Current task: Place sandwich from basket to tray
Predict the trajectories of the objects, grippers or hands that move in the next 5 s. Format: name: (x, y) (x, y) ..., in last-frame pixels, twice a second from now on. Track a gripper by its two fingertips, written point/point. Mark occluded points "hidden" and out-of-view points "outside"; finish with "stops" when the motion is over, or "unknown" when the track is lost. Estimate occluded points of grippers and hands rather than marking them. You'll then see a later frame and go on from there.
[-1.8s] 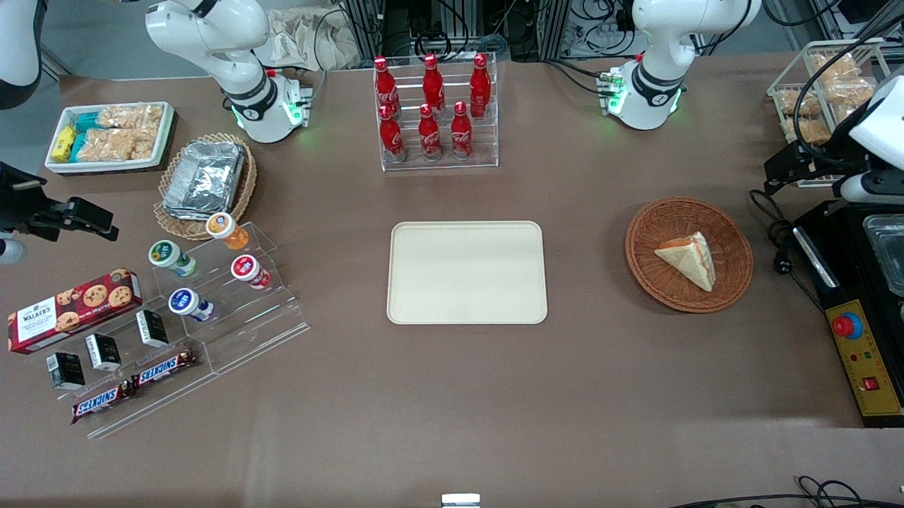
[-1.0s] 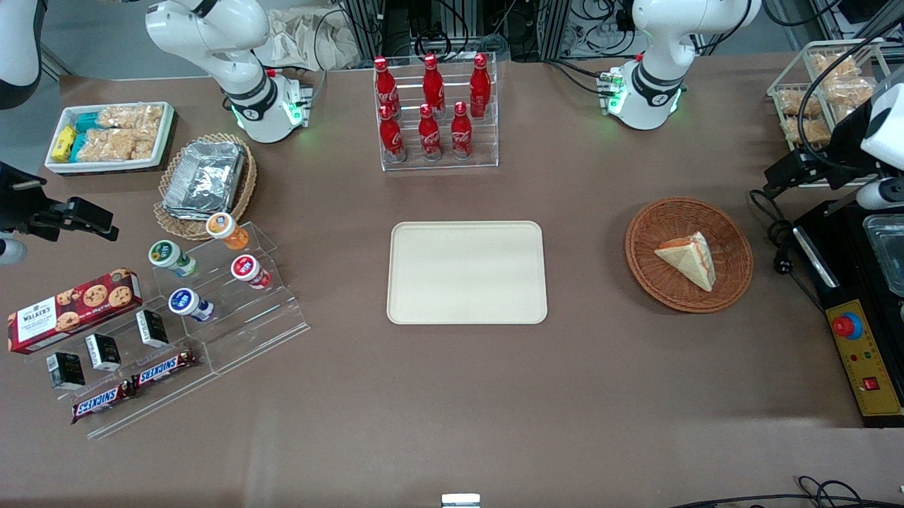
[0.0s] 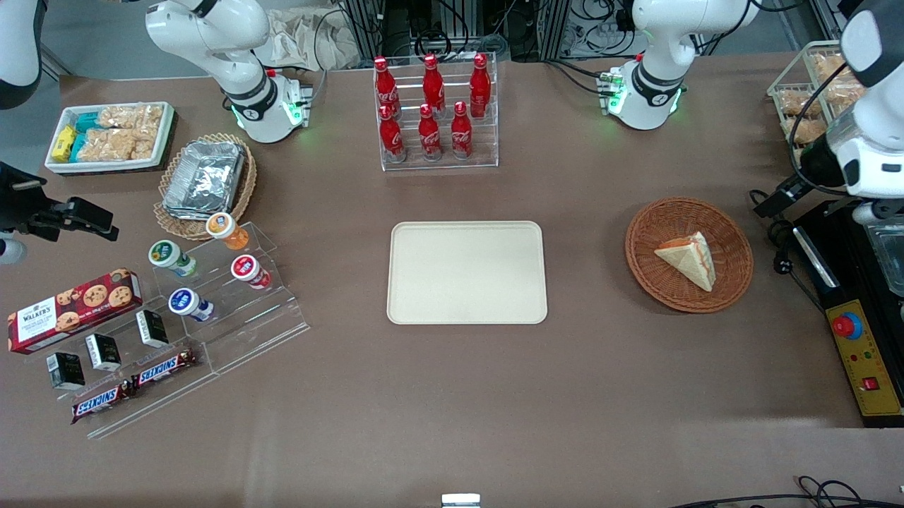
triangular sandwich: (688, 260) (688, 260) (688, 260) (688, 260) (688, 260) (688, 260) (690, 260) (707, 247) (703, 237) (695, 228) (686, 219)
gripper: (761, 214)/(793, 184) (728, 229)/(753, 199) (709, 255)/(729, 224) (695, 262)/(711, 233) (685, 263)/(701, 236) (685, 260)/(692, 246) (688, 258)/(691, 251) (702, 245)/(707, 238) (755, 217)/(764, 210) (790, 193)/(802, 187) (701, 195)/(716, 192)

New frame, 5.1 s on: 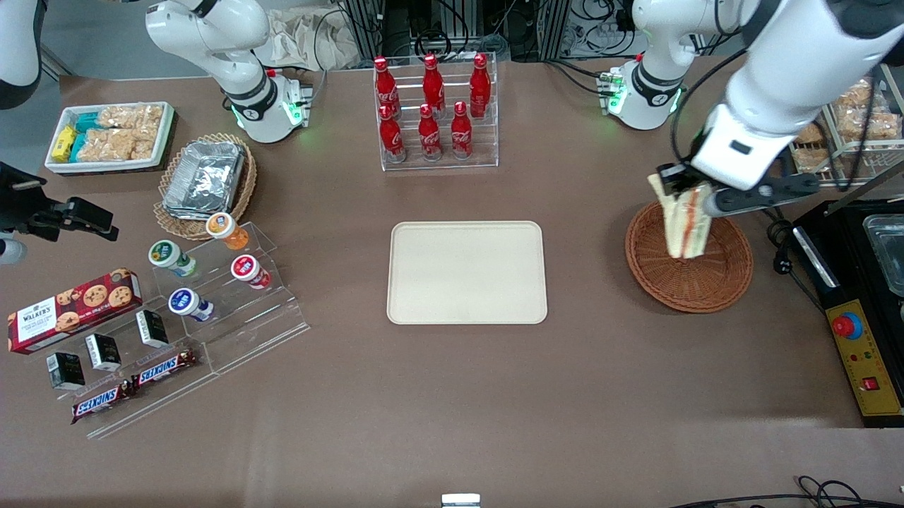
triangular sandwich: (684, 217) (629, 236) (575, 255) (530, 273) (525, 279) stops
gripper: (675, 197)/(689, 194) (603, 208)/(617, 207) (551, 234)/(563, 234) (528, 258)/(539, 258) (520, 265)/(530, 264) (520, 270)/(529, 269) (507, 272)/(540, 268) (504, 276)/(541, 272) (506, 278)/(545, 272) (504, 279)/(545, 269) (528, 277)/(572, 262)

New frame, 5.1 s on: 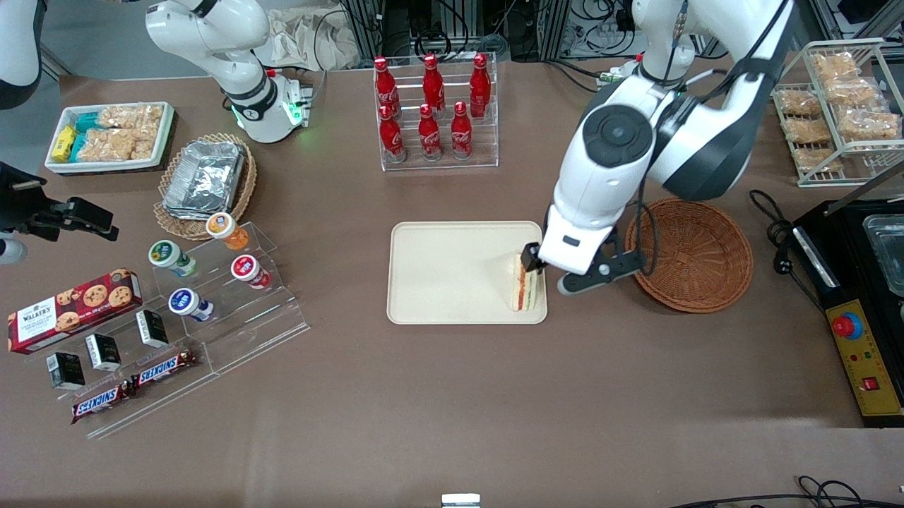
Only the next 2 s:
gripper: (538, 272)/(584, 255) (609, 241)/(657, 215) (734, 207)/(790, 187) (764, 171)/(821, 165) (762, 163)/(821, 162)

